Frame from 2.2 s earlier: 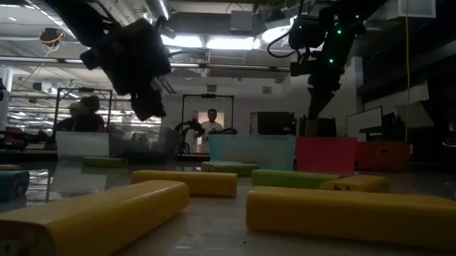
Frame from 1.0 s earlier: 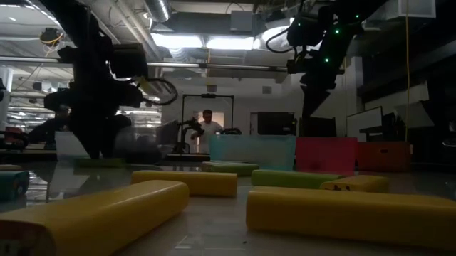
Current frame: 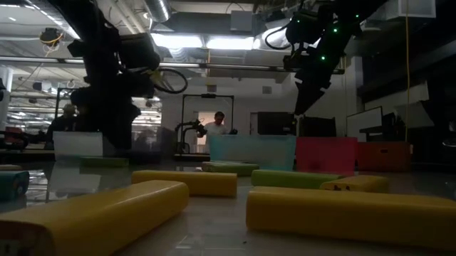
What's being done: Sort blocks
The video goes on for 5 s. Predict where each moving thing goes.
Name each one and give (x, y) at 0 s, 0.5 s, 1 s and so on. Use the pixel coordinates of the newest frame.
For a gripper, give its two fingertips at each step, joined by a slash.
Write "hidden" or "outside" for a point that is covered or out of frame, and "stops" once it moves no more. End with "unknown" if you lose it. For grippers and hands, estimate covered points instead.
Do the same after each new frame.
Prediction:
green block: (104, 162) (105, 162) (105, 162) (106, 162) (138, 129) (208, 26) (208, 24) (208, 22) (208, 20) hidden hidden
robot's left gripper: (128, 149)/(121, 149) (108, 158)/(98, 159) (110, 159)/(101, 162) (107, 165)/(100, 167) (140, 131)/(138, 128) (210, 32)/(207, 21) (207, 12)/outside (211, 19)/(207, 6) (212, 20)/(208, 6) (174, 52)/(173, 36) (135, 40)/(130, 20)
robot's right gripper: (298, 113)/(302, 112) (298, 113)/(302, 112) (298, 113)/(302, 112) (292, 104)/(295, 107) (259, 46)/(259, 56) outside/(237, 5) outside/(220, 1) outside/(206, 1) (216, 3)/(214, 7) (286, 59)/(283, 59) (319, 109)/(317, 109)

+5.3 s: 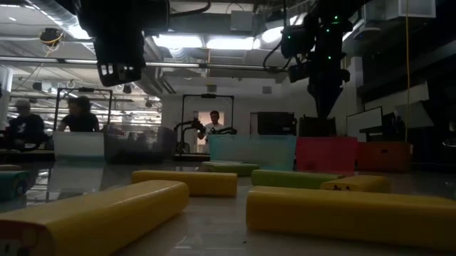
tan block: (7, 169) (7, 169) (7, 169) (7, 169) (7, 169) (20, 165) (85, 149) (150, 132) (216, 108) (230, 105) (242, 112)
robot's left gripper: (141, 65)/(140, 49) (27, 92)/(34, 79) outside outside outside outside outside (130, 145)/(140, 137) (219, 100)/(223, 93) (232, 101)/(236, 98) (240, 111)/(245, 109)
robot's right gripper: (324, 119)/(322, 119) (325, 120)/(323, 119) (325, 120)/(323, 119) (323, 119)/(321, 119) (323, 119)/(321, 119) (323, 119)/(321, 119) (316, 112)/(314, 112) (293, 84)/(293, 86) (285, 62)/(286, 72) (286, 45)/(284, 57) (299, 30)/(293, 44)

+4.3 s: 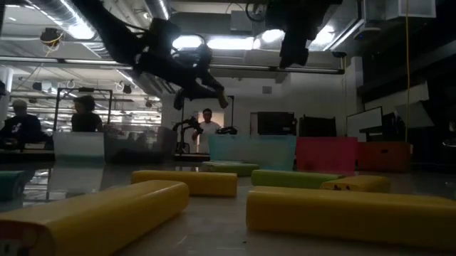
tan block: (222, 100) (242, 112) hidden hidden hidden hidden hidden hidden hidden hidden hidden
yellow block with printed end: (355, 186) (355, 186) (355, 186) (355, 186) (355, 186) (355, 186) (355, 186) (355, 186) (344, 185) (327, 156) (336, 131)
green block: (296, 180) (296, 180) (296, 180) (296, 180) (296, 180) (296, 180) (296, 180) (296, 180) (286, 179) (270, 178) (267, 178)
robot's left gripper: (220, 94)/(224, 89) (242, 108)/(246, 106) (238, 114)/(246, 111) (231, 93)/(237, 90) (221, 103)/(227, 101) (221, 101)/(226, 98) (195, 81)/(199, 76) (185, 78)/(188, 71) stops
robot's right gripper: (283, 53)/(283, 64) (297, 31)/(290, 45) (310, 42)/(301, 57) (360, 99)/(337, 111) (364, 118)/(336, 129) (329, 118)/(306, 127) (368, 139)/(322, 151) (404, 174)/(342, 177) (388, 220)/(345, 209) (358, 159)/(343, 158) (370, 119)/(360, 121)

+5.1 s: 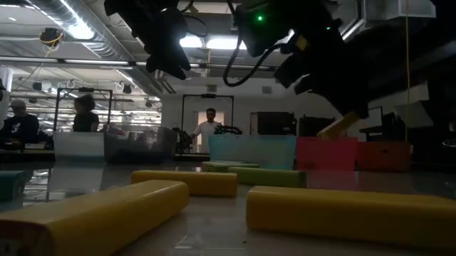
yellow block with printed end: (339, 126) (343, 107) (370, 119) (384, 143) (383, 151) (382, 151) stops
orange bin: (383, 156) (383, 156) (383, 156) (383, 156) (383, 156) (380, 156) (374, 156) stops
robot's left gripper: (184, 78)/(188, 70) (185, 78)/(189, 70) (185, 78)/(189, 70) (185, 78)/(189, 70) (185, 78)/(190, 69) (187, 74)/(191, 65) (187, 73)/(191, 62) (215, 61)/(206, 53) (226, 131)/(216, 129) (222, 163)/(210, 165) (201, 171)/(187, 171)
robot's right gripper: (366, 117)/(356, 120) (342, 91)/(338, 94) (405, 114)/(401, 114) (400, 135)/(397, 133) (394, 140)/(390, 134) (364, 148)/(366, 142) (362, 146)/(363, 138) (380, 129)/(380, 122) (330, 101)/(338, 102) (293, 83)/(300, 89) (287, 63)/(290, 73)

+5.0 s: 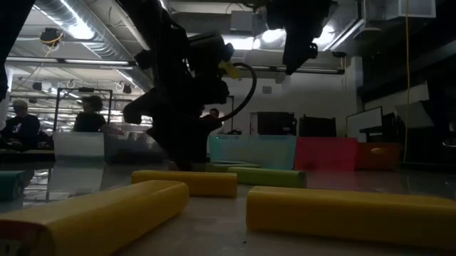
green block: (267, 178) (267, 178) (267, 178) (267, 178) (267, 178) (267, 178) (266, 178) (263, 178) (260, 178) (267, 152) (276, 125)
robot's left gripper: (201, 171)/(187, 172) (197, 176)/(190, 177) (211, 114)/(208, 112) (243, 82)/(244, 82) (245, 112)/(248, 115) (238, 86)/(242, 88) (213, 67)/(218, 64) (193, 68)/(195, 59) (172, 62)/(166, 48) (112, 47)/(95, 25) (29, 18)/outside
robot's right gripper: (286, 62)/(290, 72) (292, 39)/(291, 54) (301, 23)/(303, 44) (287, 29)/(293, 53) (257, 54)/(268, 78) (257, 88)/(273, 110) (252, 127)/(269, 139) (243, 151)/(261, 161) (250, 198)/(267, 196) (253, 183)/(261, 182) (284, 123)/(286, 121)

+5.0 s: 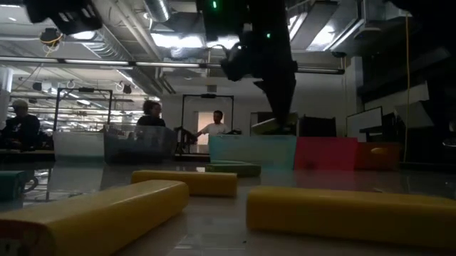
green block: (274, 124) (292, 129) (300, 131) (301, 133) hidden hidden hidden hidden hidden hidden hidden
teal block: (7, 185) (7, 185) (7, 185) (7, 185) (7, 185) (7, 185) (7, 185) (7, 185) (7, 181) (11, 178) (57, 123)
robot's left gripper: (35, 20)/outside outside (37, 23)/outside (41, 25)/outside (41, 28)/(34, 1) (44, 33)/(34, 7) (40, 30)/(32, 3) outside outside outside (48, 136)/(45, 135)
robot's right gripper: (283, 123)/(285, 122) (300, 128)/(302, 127) (307, 131)/(310, 130) (309, 132)/(313, 131) (337, 145)/(339, 142) (342, 146)/(343, 143) (341, 147)/(344, 141) (326, 129)/(332, 125) (308, 98)/(317, 101) (279, 81)/(283, 88) (257, 54)/(261, 68)

